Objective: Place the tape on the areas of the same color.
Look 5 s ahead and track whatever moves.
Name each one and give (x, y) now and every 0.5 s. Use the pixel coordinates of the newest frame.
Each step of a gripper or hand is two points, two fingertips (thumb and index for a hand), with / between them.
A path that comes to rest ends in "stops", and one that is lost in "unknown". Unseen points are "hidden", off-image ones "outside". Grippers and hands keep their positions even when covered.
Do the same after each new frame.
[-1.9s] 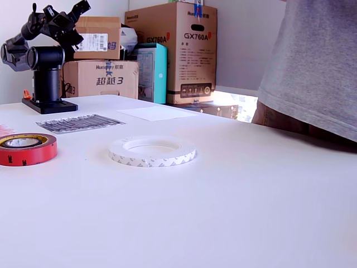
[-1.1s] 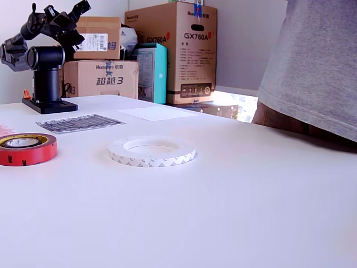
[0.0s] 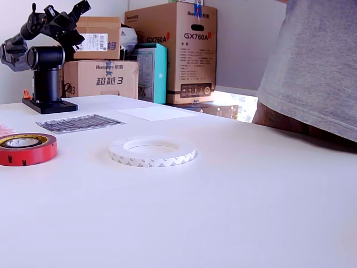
black robot gripper: (74, 51)/(78, 49) (74, 51)/(78, 49) (74, 51)/(78, 49) (76, 31)/(81, 29) outside outside outside (104, 35)/(124, 36) (100, 53)/(123, 53) (94, 84)/(120, 82) (88, 117)/(116, 114)
human hand: outside outside (219, 1)/(230, 4) outside outside outside outside outside outside outside (257, 0)/(266, 4)

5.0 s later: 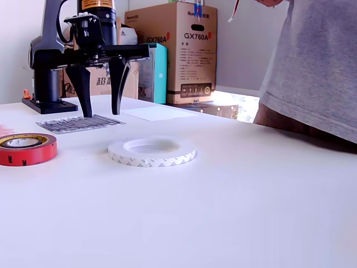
white tape roll: (152, 151) (152, 151) (152, 151) (152, 151) (151, 150) (162, 113) (182, 54) (172, 72) (162, 90) (152, 108) (155, 108)
black robot gripper: (88, 117)/(116, 114) (94, 133)/(123, 131) (99, 138)/(131, 136) (98, 147)/(131, 146) (103, 150)/(127, 148) (126, 113)/(142, 111) (160, 55)/(170, 52) (154, 74)/(163, 71) (149, 93)/(156, 90) (143, 112)/(150, 109) (146, 112)/(152, 109)

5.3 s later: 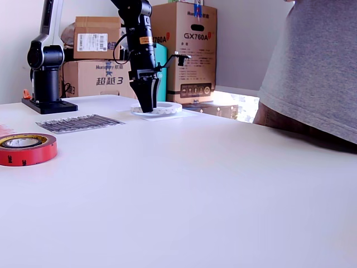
black robot gripper: (147, 112)/(153, 109) (145, 115)/(152, 112) (147, 110)/(156, 107) (128, 72)/(141, 73) (65, 40)/(90, 42) (34, 14)/(65, 17) (26, 46)/(61, 48) (32, 102)/(68, 101) (35, 123)/(70, 122) (36, 134)/(71, 132) (36, 137)/(70, 134)

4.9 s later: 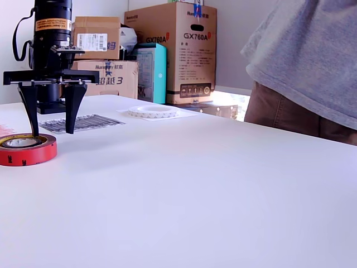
red tape roll: (24, 150) (24, 150) (29, 194) (33, 239) (36, 266) (41, 266) (63, 263) (81, 251) (62, 231) (43, 212) (36, 210)
black tape roll: (21, 147) (21, 147) hidden hidden hidden hidden hidden (40, 267) stops
black robot gripper: (36, 137)/(70, 133) (36, 140)/(70, 137) outside outside outside outside outside outside outside (46, 224)/(48, 232) (43, 225)/(45, 234)

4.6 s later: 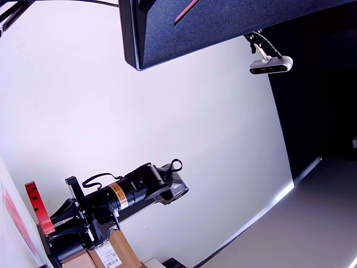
white tape roll: hidden hidden hidden hidden (178, 210) (215, 115) stops
red tape roll: (40, 208) (35, 210) (31, 213) (35, 187) (37, 157) (36, 129) (37, 137) stops
black tape roll: (42, 267) (42, 267) (41, 267) (67, 245) (87, 206) (95, 154) stops
black robot gripper: (46, 224)/(48, 232) (42, 226)/(44, 234) (38, 227)/(41, 236) (47, 199)/(52, 207) (53, 163)/(60, 169) (53, 126)/(65, 128) (53, 132)/(66, 131) (47, 130)/(70, 128) (39, 92)/(63, 93) (33, 30)/(56, 36) outside

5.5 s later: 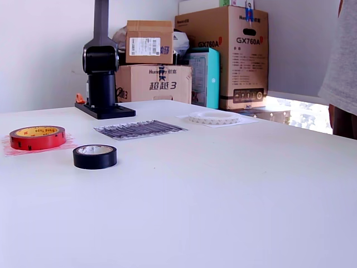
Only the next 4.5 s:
black robot gripper: outside (121, 24)/(146, 27) (122, 76)/(149, 76) (99, 106)/(128, 105) (91, 116)/(121, 116) (90, 115)/(123, 114) (91, 132)/(123, 131) (90, 142)/(121, 141) (94, 155)/(124, 153) (96, 160)/(123, 159)
human hand: outside outside outside (319, 126)/(322, 130) (308, 100)/(312, 107) (262, 8)/(268, 21) outside outside outside outside

